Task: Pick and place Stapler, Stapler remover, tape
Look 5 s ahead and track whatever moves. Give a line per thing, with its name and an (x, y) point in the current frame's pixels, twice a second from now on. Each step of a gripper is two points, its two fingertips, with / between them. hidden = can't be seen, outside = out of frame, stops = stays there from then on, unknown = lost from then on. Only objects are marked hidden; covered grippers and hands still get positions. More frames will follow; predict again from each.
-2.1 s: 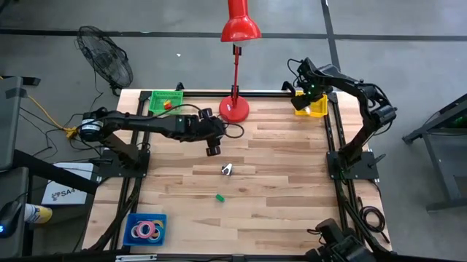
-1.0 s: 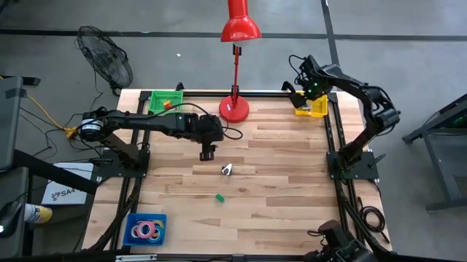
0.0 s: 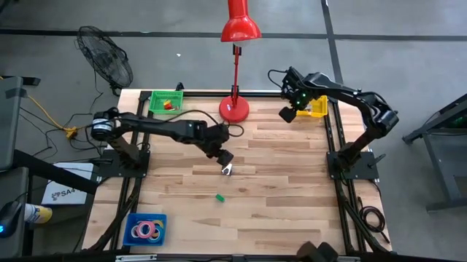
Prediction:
silver metal staple remover: (227, 170) (227, 170) (227, 170) (227, 170) (227, 170) (225, 169) (223, 169) (219, 173) (212, 176) (210, 175) (239, 160)
robot's left gripper: (222, 156)/(228, 161) (219, 158)/(226, 164) (225, 161)/(232, 166) (225, 163)/(232, 168) (226, 162)/(233, 167) (225, 163)/(233, 168) (224, 166)/(230, 172) (217, 168)/(223, 175) (210, 171)/(214, 177) (211, 174)/(213, 177) (231, 155)/(233, 158)
robot's right gripper: (287, 116)/(294, 110) (285, 119)/(291, 112) (285, 119)/(291, 112) (285, 119)/(291, 112) (284, 119)/(290, 112) (284, 119)/(290, 112) (285, 120)/(290, 112) (285, 119)/(290, 112) (285, 119)/(290, 112) (285, 119)/(290, 111) (278, 127)/(280, 120)

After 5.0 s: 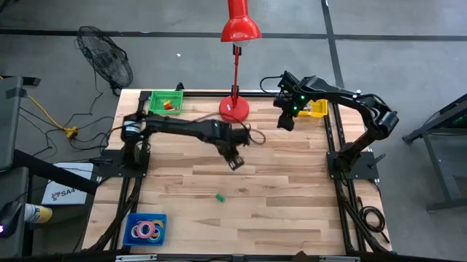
silver metal staple remover: (239, 160) hidden (258, 111) (260, 110) (262, 111) (262, 112) (263, 113) (261, 115) (273, 106) (289, 97) (296, 100)
robot's left gripper: (231, 155)/(233, 158) (242, 124)/(244, 128) (258, 108)/(260, 112) (260, 106)/(262, 110) (262, 108)/(263, 112) (262, 109)/(264, 113) (262, 109)/(264, 113) (262, 108)/(265, 114) (260, 108)/(262, 116) (243, 112)/(245, 120) (239, 113)/(241, 121)
robot's right gripper: (278, 127)/(280, 120) (264, 131)/(262, 120) (260, 124)/(258, 112) (258, 123)/(256, 111) (259, 120)/(258, 108) (257, 123)/(255, 111) (256, 121)/(255, 113) (256, 120)/(256, 115) (264, 114)/(265, 110) (295, 94)/(298, 91) (304, 97)/(308, 96)

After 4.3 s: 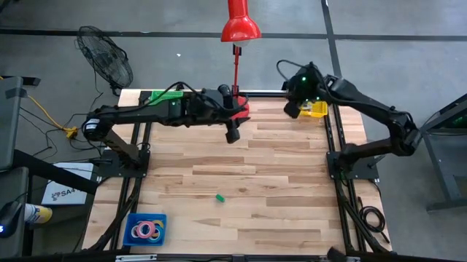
silver metal staple remover: (286, 96) (293, 99) (300, 102) (304, 104) stops
robot's left gripper: (248, 109)/(251, 117) (240, 113)/(242, 121) (236, 114)/(239, 122) (229, 115)/(230, 123) (222, 108)/(221, 116) (212, 100)/(211, 108) (211, 100)/(209, 107) (211, 101)/(209, 108) (211, 101)/(209, 108) (211, 102)/(210, 110) (212, 104)/(211, 112)
robot's right gripper: (285, 99)/(287, 95) (304, 98)/(307, 97) (304, 97)/(308, 96) (307, 93)/(310, 94) (308, 99)/(311, 102) (313, 102)/(316, 106) (310, 100)/(314, 108) (309, 99)/(313, 108) (297, 85)/(303, 92) (284, 80)/(291, 80) (277, 97)/(282, 91)

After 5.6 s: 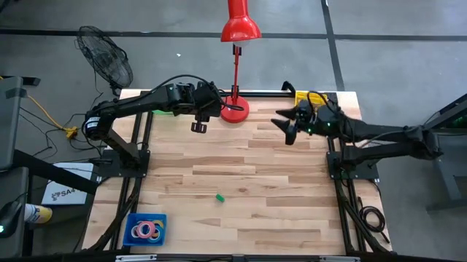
robot's left gripper: (212, 104)/(211, 112) (212, 104)/(211, 112) (211, 105)/(210, 113) (210, 106)/(210, 113) (215, 121)/(216, 128) (219, 146)/(218, 153) (221, 168)/(217, 175) (222, 185)/(210, 197) (223, 191)/(212, 199) stops
robot's right gripper: (271, 119)/(275, 111) (284, 127)/(285, 121) (294, 129)/(295, 123) (296, 132)/(298, 126) (293, 139)/(295, 132) stops

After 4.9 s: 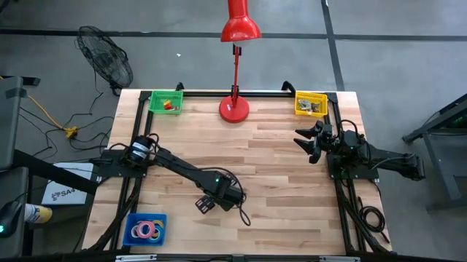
robot's left gripper: (222, 193)/(212, 202) (219, 194)/(214, 200) (219, 194)/(215, 199) (218, 195)/(216, 198) (218, 189)/(216, 192) (211, 163)/(210, 167) (201, 135)/(201, 139) (187, 115)/(189, 117) (171, 101)/(174, 103) (170, 98)/(172, 99) (167, 104)/(170, 105)

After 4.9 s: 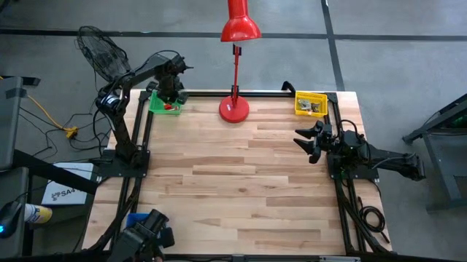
robot's left gripper: (167, 103)/(170, 104) (167, 103)/(172, 105) (177, 96)/(184, 101) (213, 93)/(217, 100) (234, 99)/(237, 108) (232, 126)/(233, 136) (207, 131)/(208, 142) (188, 134)/(189, 144) (182, 141)/(182, 151) (184, 145)/(184, 156) (186, 146)/(185, 156)

